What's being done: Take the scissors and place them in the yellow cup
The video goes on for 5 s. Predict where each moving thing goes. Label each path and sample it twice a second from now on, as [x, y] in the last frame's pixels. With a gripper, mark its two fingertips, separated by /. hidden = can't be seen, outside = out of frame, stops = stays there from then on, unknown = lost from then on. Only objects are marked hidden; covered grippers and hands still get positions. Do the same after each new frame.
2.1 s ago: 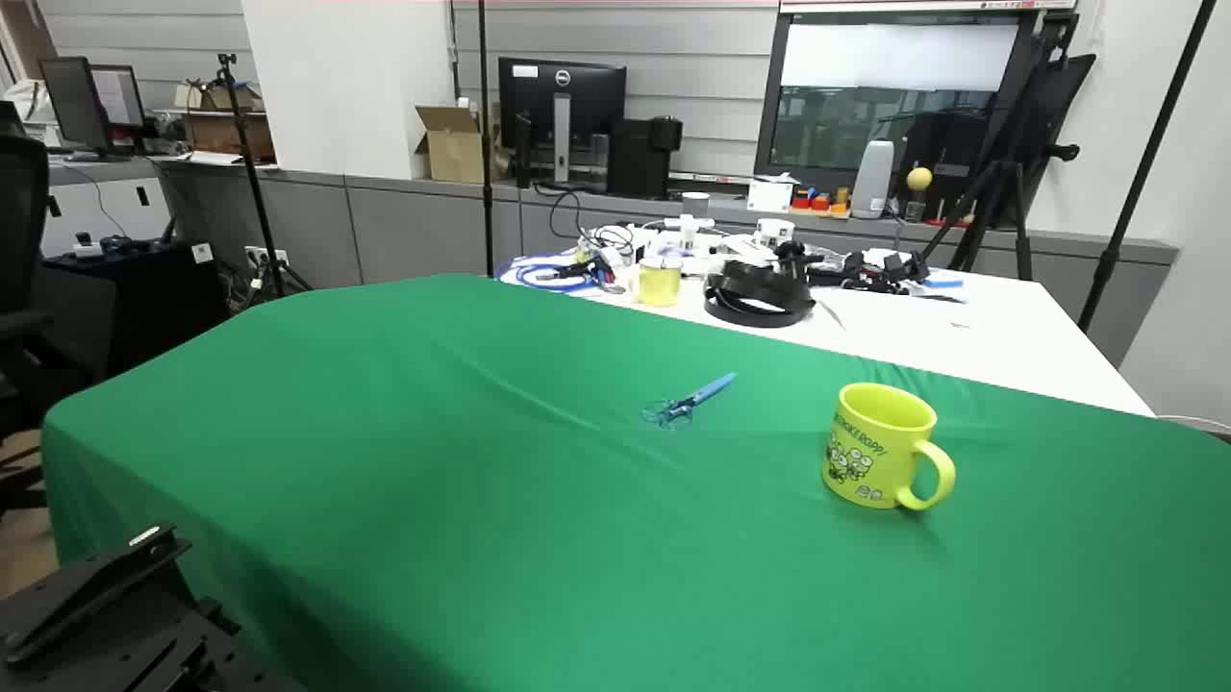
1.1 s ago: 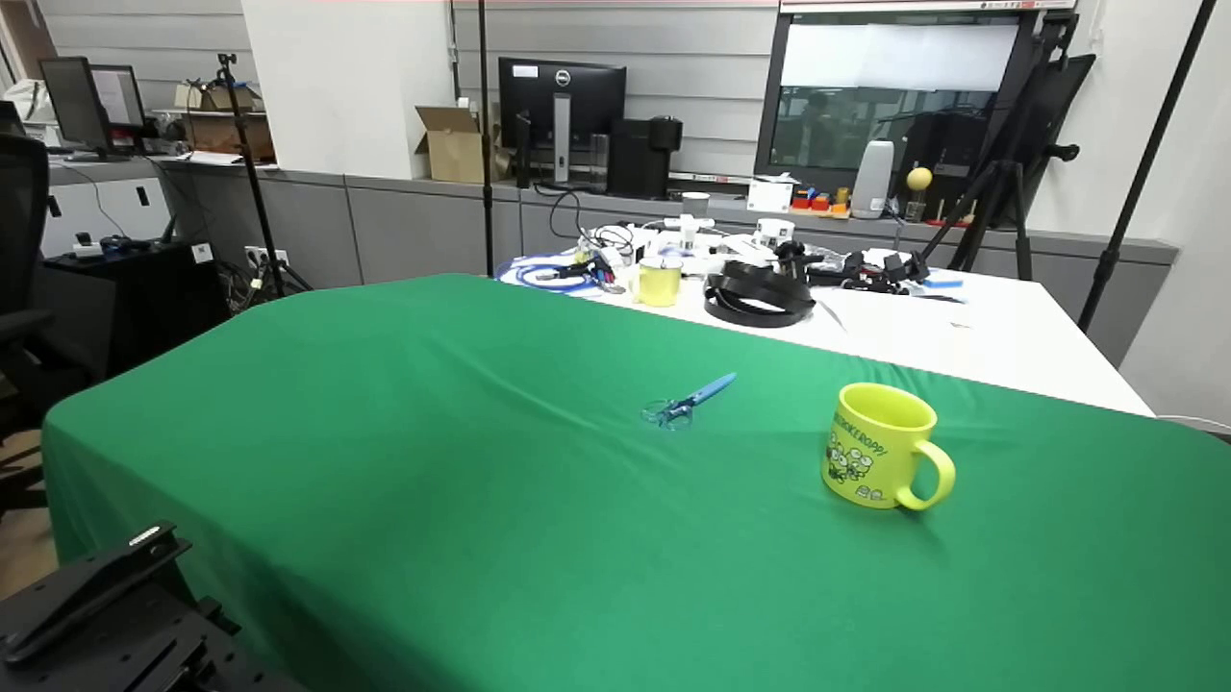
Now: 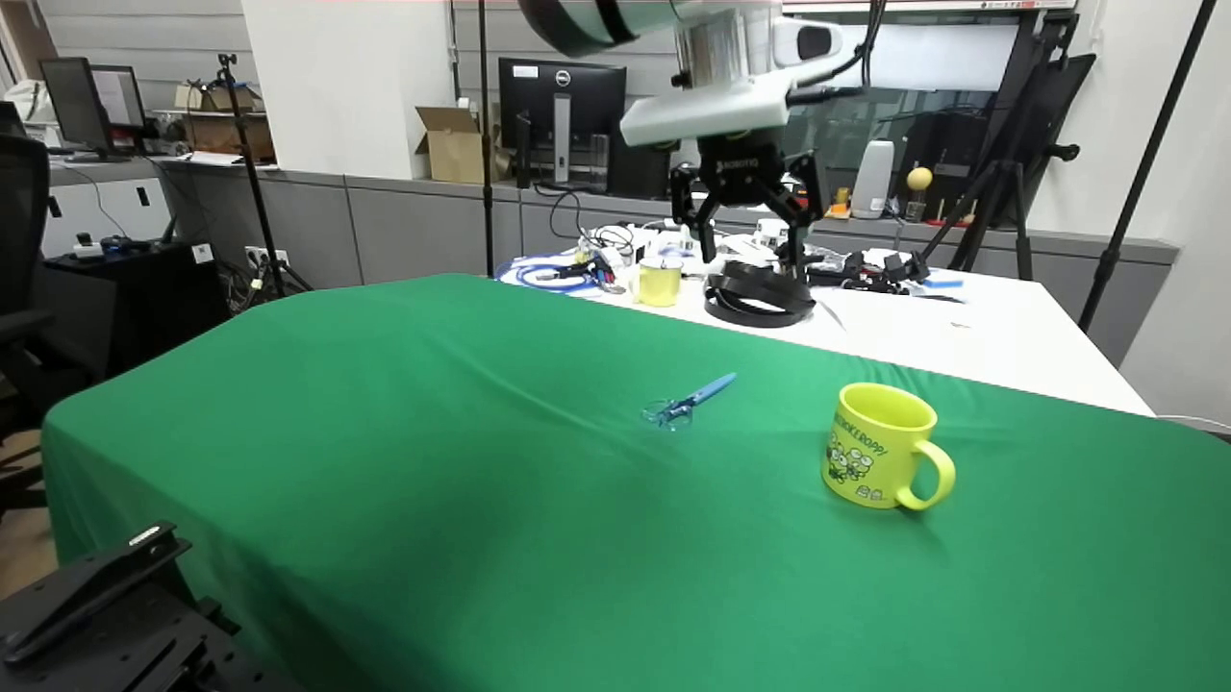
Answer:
blue scissors: [687, 402] [687, 402] [687, 402] [687, 402] [686, 402] [684, 402] [681, 400] [680, 389] [695, 363] [719, 329] [745, 297]
gripper: [793, 258]/[714, 257] [742, 337]/[684, 322] [734, 357]/[682, 337] [736, 374]/[684, 353] [730, 385]/[678, 362] [715, 394]/[679, 378] [703, 388]/[692, 383] [703, 382]/[692, 378] [720, 354]/[708, 350] [736, 329]/[722, 326] [747, 307]/[734, 305]

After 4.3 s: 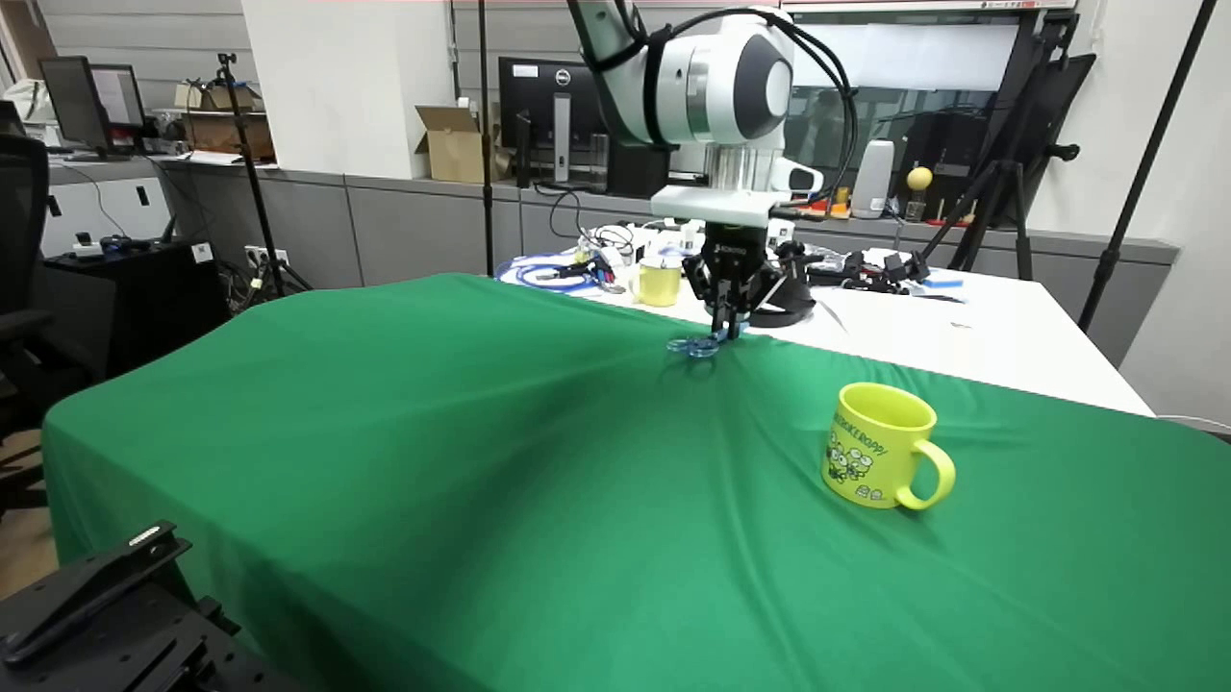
blue scissors: [710, 340] [736, 307] [762, 275] [788, 245] [805, 254] [823, 269] [843, 290] [861, 311] [852, 326] [850, 332] [849, 353]
gripper: [732, 336]/[719, 332] [742, 316]/[728, 313] [766, 282]/[751, 281] [804, 237]/[789, 237] [832, 264]/[815, 262] [854, 296]/[837, 290] [875, 326]/[860, 317] [883, 353]/[869, 343] [872, 367]/[859, 356] [870, 371]/[857, 360] [875, 380]/[855, 364]

